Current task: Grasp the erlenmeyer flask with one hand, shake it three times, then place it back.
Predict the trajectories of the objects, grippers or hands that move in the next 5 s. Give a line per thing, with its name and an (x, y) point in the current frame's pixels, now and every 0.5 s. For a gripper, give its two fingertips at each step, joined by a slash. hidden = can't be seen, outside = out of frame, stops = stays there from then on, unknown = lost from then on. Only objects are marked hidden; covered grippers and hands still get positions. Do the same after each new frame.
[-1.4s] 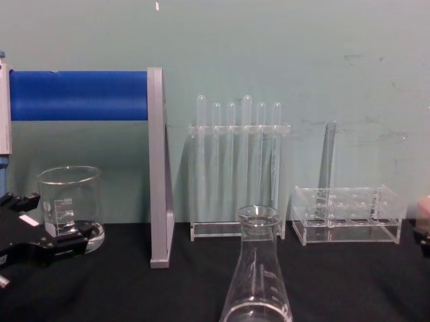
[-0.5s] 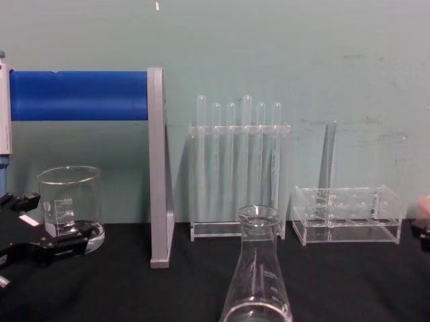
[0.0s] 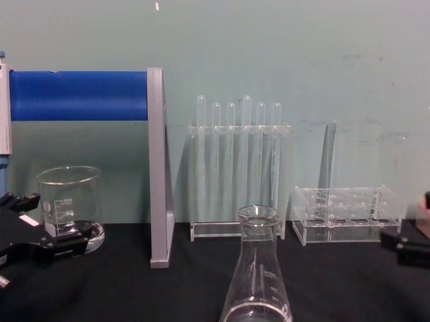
glass erlenmeyer flask: (257, 286) (257, 286) (257, 286) (257, 286) (257, 286) (257, 286) (257, 286) (257, 286) (257, 286) (258, 285) (298, 231)
robot's right gripper: (383, 236)/(427, 199) (335, 263)/(371, 219) (290, 262)/(324, 227) (258, 253)/(293, 222) (240, 249)/(275, 220) (234, 248)/(270, 219) (235, 248)/(270, 219) (235, 247)/(270, 219) (242, 241)/(262, 224) (245, 239)/(261, 226) (279, 164)/(299, 158)

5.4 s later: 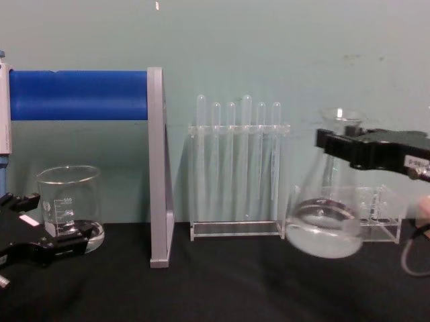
glass erlenmeyer flask: (330, 187) (327, 186) (300, 189) (232, 196) (311, 180) (349, 176) (343, 179) (262, 184) (331, 178) (390, 176) (337, 182)
robot's right gripper: (326, 135)/(350, 131) (355, 137)/(381, 135) (289, 136)/(314, 132) (205, 147)/(230, 140) (303, 127)/(328, 124) (410, 127)/outside (322, 132)/(347, 128) (240, 136)/(264, 130) (328, 129)/(352, 125) (405, 128)/outside (316, 133)/(340, 129)

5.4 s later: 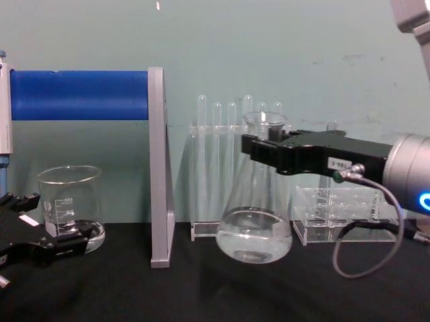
glass erlenmeyer flask: (257, 191) (326, 181) (383, 174) (345, 176) (282, 184) (266, 193) (268, 209) (269, 233) (268, 256) (265, 267) (261, 275)
robot's right gripper: (247, 140)/(269, 134) (297, 130)/(320, 126) (390, 126)/(416, 123) (342, 128)/(366, 125) (258, 135)/(281, 129) (256, 141)/(278, 135) (259, 155)/(279, 148) (260, 185)/(277, 175) (256, 211)/(271, 197) (252, 223)/(265, 208) (247, 231)/(260, 216)

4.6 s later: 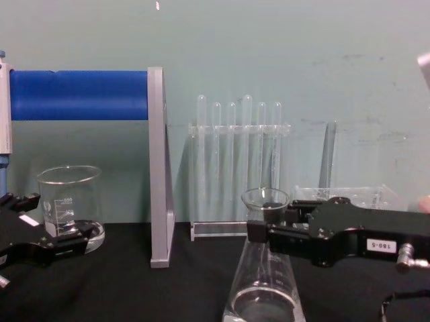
glass erlenmeyer flask: (264, 269) (261, 276) (260, 280) (259, 284) (258, 288) stops
robot's right gripper: (251, 224)/(264, 210) (247, 232)/(260, 217) (244, 236)/(257, 220) (244, 241)/(257, 225) (243, 244)/(256, 229) (242, 248)/(255, 232) (242, 249)/(255, 233) (242, 250)/(255, 234) (242, 251)/(255, 235) (236, 262)/(260, 233) (235, 263)/(263, 227)

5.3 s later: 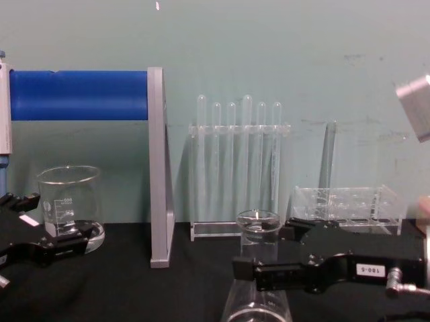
robot's right gripper: (235, 262)/(263, 227) (240, 269)/(268, 231) (283, 278)/(310, 237) (348, 205)/(390, 185) (337, 215)/(383, 203) (325, 226)/(370, 214) stops

